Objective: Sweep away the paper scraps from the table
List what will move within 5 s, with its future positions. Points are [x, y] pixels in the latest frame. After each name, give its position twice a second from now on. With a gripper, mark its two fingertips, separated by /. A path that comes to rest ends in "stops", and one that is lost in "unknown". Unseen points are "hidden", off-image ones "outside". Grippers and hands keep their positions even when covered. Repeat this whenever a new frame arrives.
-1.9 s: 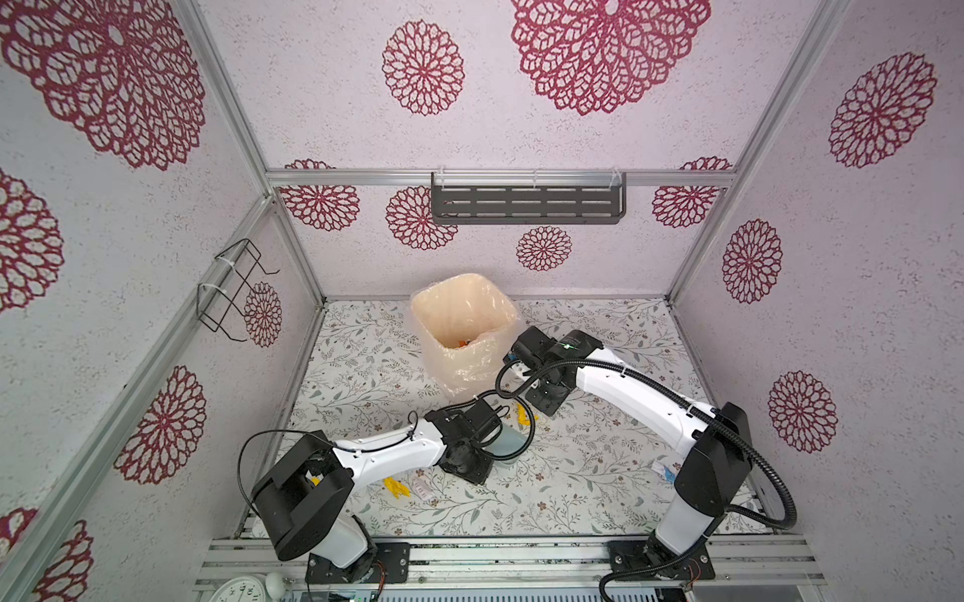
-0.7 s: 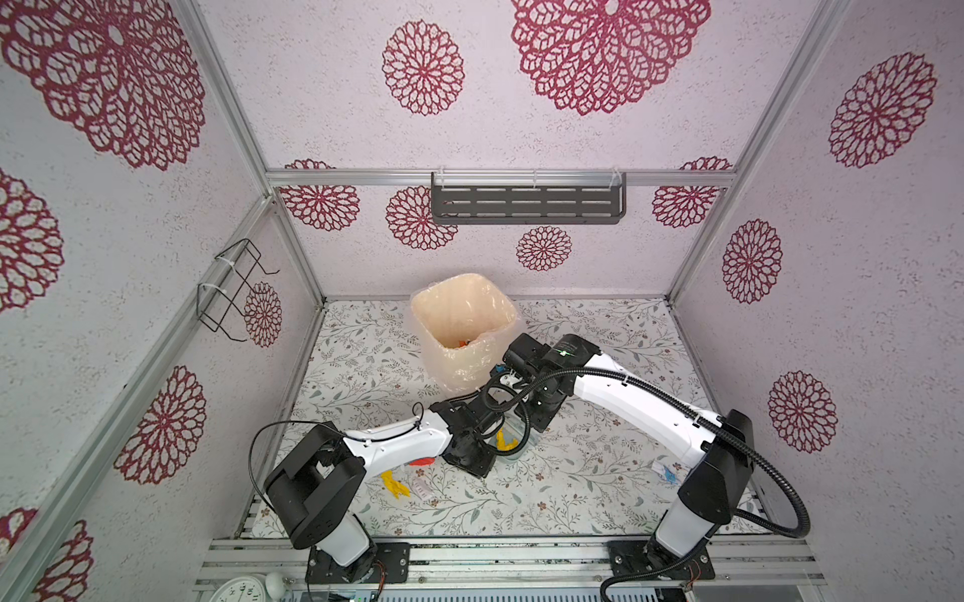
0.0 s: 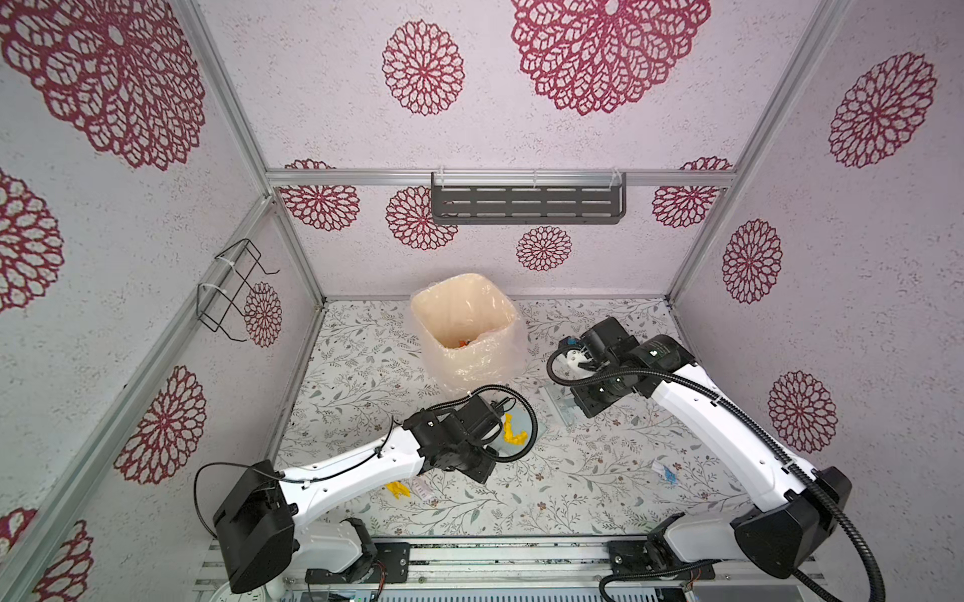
light blue dustpan: [508, 433] [511, 406] [458, 361] [419, 323] [427, 308] [435, 299] [442, 292] [449, 284] [449, 287] [446, 312] [441, 336]
light blue hand brush: [566, 403] [571, 402] [568, 406] [571, 406] [572, 406] [572, 407] [572, 407] [572, 408] [558, 422] [502, 456] [448, 484]
yellow paper scrap: [514, 432] [506, 408] [451, 368] [415, 332] [427, 320] hidden hidden hidden hidden hidden hidden
robot's left gripper: [485, 464]/[492, 468] [479, 448]/[487, 452] [425, 407]/[435, 409] [388, 360]/[398, 362] [391, 337]/[401, 342] [408, 328]/[415, 334] [417, 316]/[420, 325] [416, 310]/[420, 319] [415, 318]/[422, 325] [413, 362]/[422, 367] [410, 384]/[420, 387]
robot's right gripper: [578, 402]/[580, 401] [585, 403]/[587, 402] [589, 405]/[591, 404] [591, 406]/[594, 405] [593, 406]/[595, 405] [595, 405]/[597, 405] [596, 405]/[598, 405] [594, 407]/[597, 406] [585, 422]/[588, 422] [524, 470]/[525, 470] [472, 484]/[474, 483]

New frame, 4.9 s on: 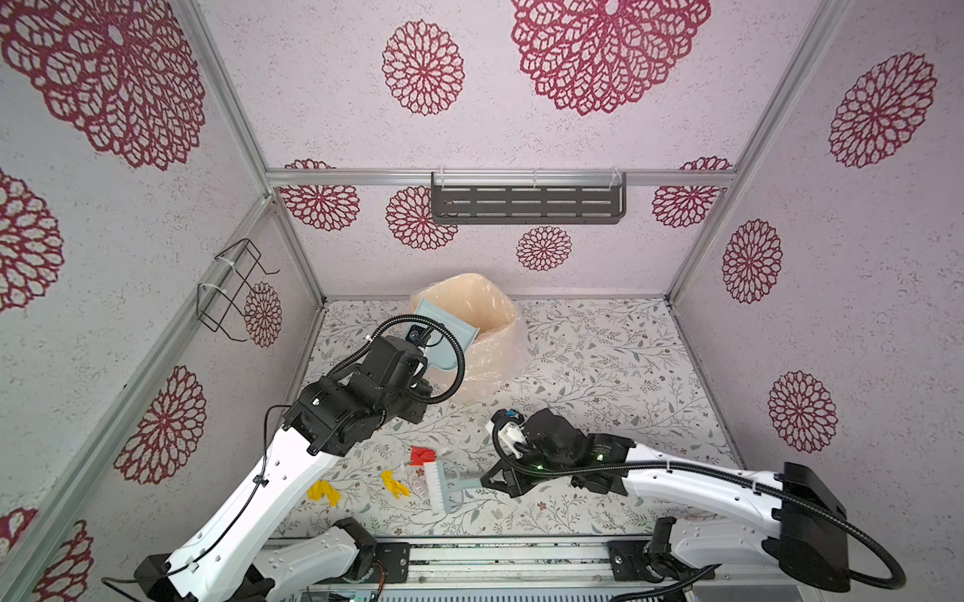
light blue dustpan: [443, 334] [435, 340] [435, 340] [436, 344] [445, 361] [461, 389] [460, 419] [470, 446] [488, 468] [497, 479] [505, 479]
light blue hand brush: [453, 483] [434, 488] [458, 482] [468, 470] [491, 458] [523, 445] [508, 445] [515, 438] [545, 426] [563, 426] [558, 428]
pale pink paper scrap: [423, 488] hidden hidden hidden hidden hidden hidden hidden [511, 442] stops
robot's left gripper: [411, 382]/[421, 386] [407, 388]/[417, 392] [406, 390]/[416, 393] [406, 390]/[416, 393] [413, 403]/[423, 406] [431, 435]/[440, 439] [429, 455]/[438, 459] [439, 484]/[447, 488] [455, 504]/[463, 508] [462, 510]/[470, 514] [472, 507]/[479, 511]
robot's right gripper: [483, 482]/[485, 481] [461, 483]/[462, 483] [483, 478]/[485, 477] [492, 469]/[494, 468] [526, 451]/[528, 452] [553, 446]/[555, 446] [511, 445]/[513, 445] [545, 443]/[547, 443] [571, 423]/[573, 423] [575, 423]/[577, 422] [566, 426]/[568, 425]

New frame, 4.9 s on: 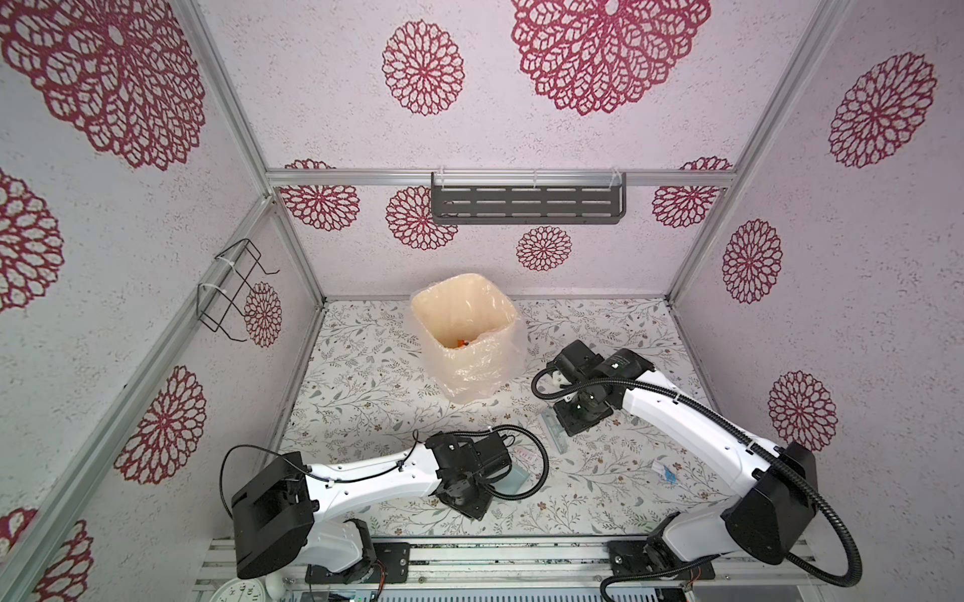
light blue dustpan: [505, 479] [508, 479] [508, 476] [506, 459] [491, 420] [455, 370] hidden hidden hidden [455, 291] [440, 291]
light blue hand brush: [560, 427] [543, 436] [540, 439] [562, 427] [574, 424] [568, 426] [567, 425] [566, 425] [565, 424] [563, 426] [537, 436]
pale pink paper scrap: [511, 442] [511, 442] hidden hidden hidden [438, 364] hidden hidden hidden hidden hidden
robot's left gripper: [471, 507]/[479, 512] [474, 506]/[482, 511] [473, 509]/[480, 513] [472, 494]/[479, 498] [471, 460]/[480, 464] [424, 416]/[434, 418] [402, 370]/[411, 371] [401, 342]/[410, 347] [406, 323]/[411, 331] [420, 312]/[422, 321] [404, 318]/[411, 325]
robot's right gripper: [567, 425]/[570, 424] [550, 436]/[552, 434] [531, 452]/[533, 450] [581, 421]/[583, 420] [598, 423]/[601, 423] [594, 427]/[597, 427] [593, 426]/[596, 426] [593, 425]/[595, 426] [592, 425]/[594, 426] [592, 428]/[594, 429] [568, 440]/[570, 441]

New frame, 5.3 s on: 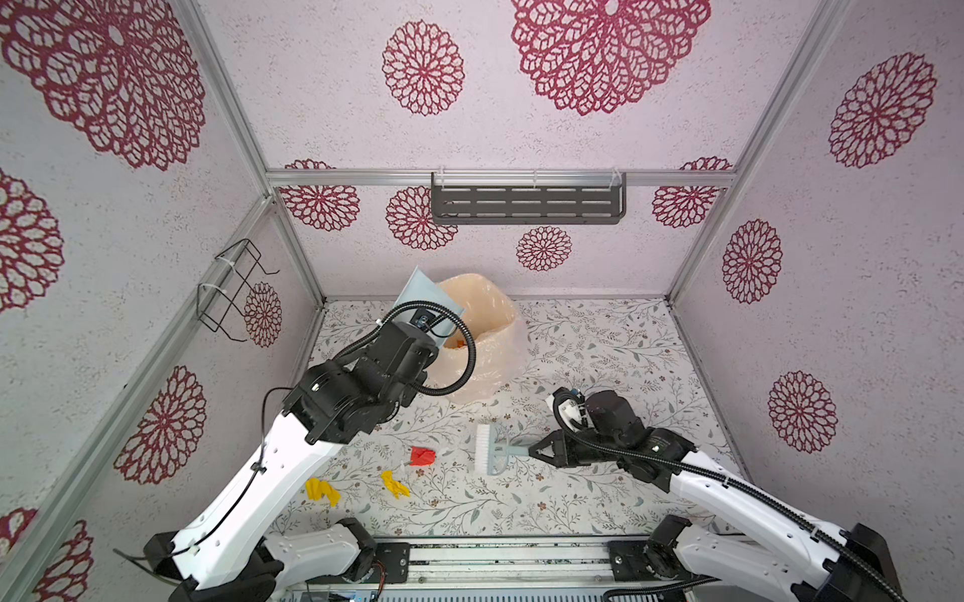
light blue dustpan: [426, 306] [419, 329] [416, 342] [418, 347] [423, 353] [439, 381] [460, 424] [481, 467] [493, 489] [498, 495] [500, 495]
light blue hand brush: [502, 450] [446, 452] [421, 453] [444, 454] [488, 452] [515, 446] [531, 440] [547, 433] [550, 433] [545, 437] [532, 446]
red paper scrap: [422, 456] [422, 456] [422, 456] [442, 461] [482, 464] [502, 464] [506, 464] stops
robot's left gripper: [392, 356]/[402, 361] [389, 390]/[399, 394] [390, 397]/[400, 400] [391, 400]/[402, 403] [396, 405]/[406, 409] [417, 425]/[427, 428] [444, 478]/[453, 481] [449, 515]/[458, 518] [456, 527]/[465, 531] stops
robot's right gripper: [530, 452]/[532, 452] [463, 453]/[465, 453] [437, 451]/[439, 451] [460, 452]/[462, 453] [521, 457]/[523, 458] [519, 450]/[522, 451] [541, 459]/[543, 459] [565, 438]/[567, 438] [570, 427]/[573, 426] [555, 434]/[558, 433] [538, 442]/[541, 440]

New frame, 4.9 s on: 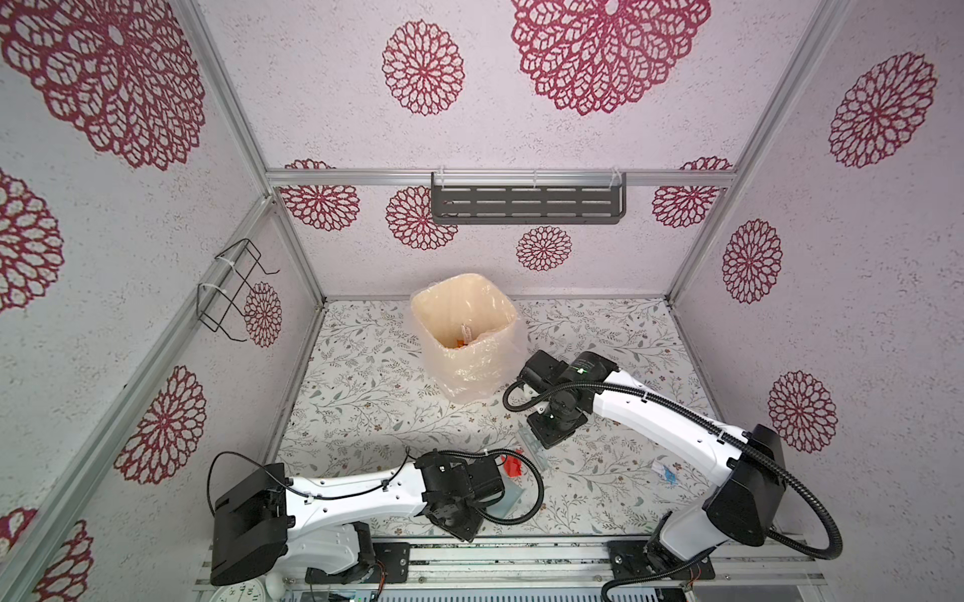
light blue dustpan: [500, 495] [500, 495] [500, 497] [499, 503] [496, 504] [494, 509] [495, 504] [496, 498] [500, 475] [506, 448] [444, 382]
light blue hand brush: [536, 441] [514, 467] [537, 451] [531, 444] [529, 445] [527, 447] [511, 464] [524, 458] [547, 442] [569, 426] [566, 429]
red paper scrap: [511, 465] [506, 477] [505, 476] [508, 480] [513, 470] [515, 468] [500, 482] [496, 489] [504, 468] [515, 442] [450, 381]
robot's left gripper: [461, 527]/[469, 532] [461, 528]/[469, 533] [461, 529]/[469, 533] [462, 539]/[470, 543] [460, 537]/[469, 541] [458, 543]/[466, 547] [461, 537]/[469, 541] [462, 532]/[471, 536] [463, 518]/[471, 523] [474, 493]/[483, 499] [420, 434]/[430, 436]
robot's right gripper: [544, 439]/[547, 438] [516, 463]/[518, 461] [546, 438]/[548, 436] [536, 436]/[539, 434] [536, 438]/[538, 436] [537, 440]/[539, 438] [517, 458]/[519, 456] [521, 462]/[523, 460] [567, 425]/[570, 423] [585, 426]/[588, 425] [586, 427]/[589, 426]

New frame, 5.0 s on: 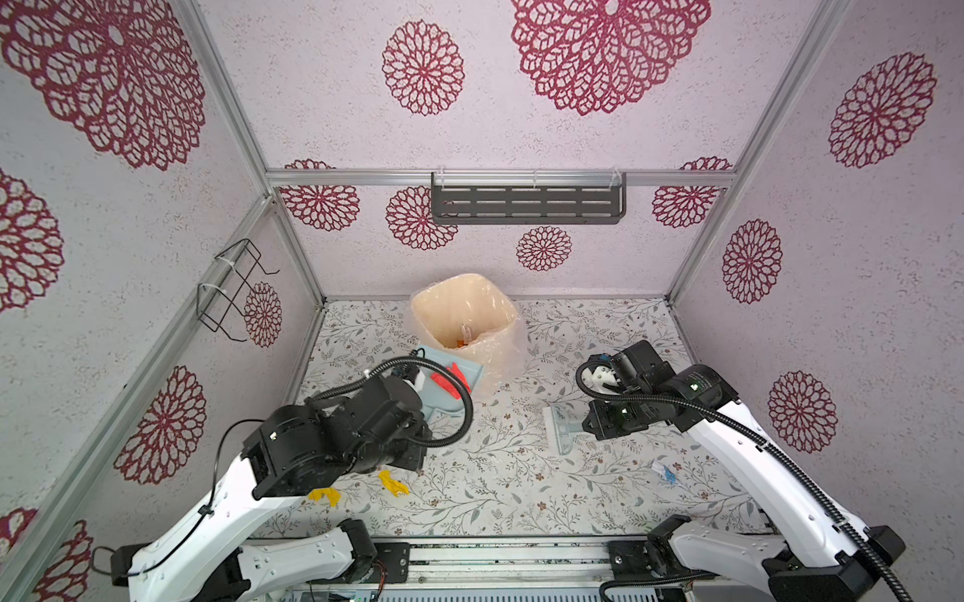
light blue dustpan: [444, 382] [423, 327] [435, 307] [444, 298] [451, 291] [437, 280] [423, 269] [411, 320] [407, 343] [412, 357] [426, 372]
light blue hand brush: [566, 429] [566, 429] [566, 433] [565, 433] [563, 434] [544, 443] [520, 453] [439, 477] [402, 476] [410, 475] [471, 464]
red paper scrap: [450, 381] [419, 337] [435, 315] hidden hidden hidden hidden hidden hidden hidden hidden
yellow paper scrap: [393, 482] [393, 482] [393, 482] [393, 482] [393, 482] [393, 482] [393, 482] [393, 482] [394, 483] [410, 483] [468, 474]
robot's left gripper: [420, 434]/[430, 436] [400, 373]/[410, 374] [406, 339]/[415, 342] [402, 323]/[409, 330] [408, 313]/[412, 321] [406, 309]/[409, 317] [393, 316]/[401, 322] [387, 375]/[397, 379] [385, 398]/[395, 400] [389, 410]/[398, 412] [406, 425]/[416, 428]
robot's right gripper: [586, 427]/[589, 426] [587, 427]/[590, 427] [588, 433]/[590, 433] [586, 432]/[589, 432] [585, 433]/[587, 433] [583, 432]/[585, 432] [543, 452]/[545, 452] [463, 476]/[465, 475] [419, 471]/[422, 470] [436, 467]/[438, 467] [504, 460]/[506, 460]

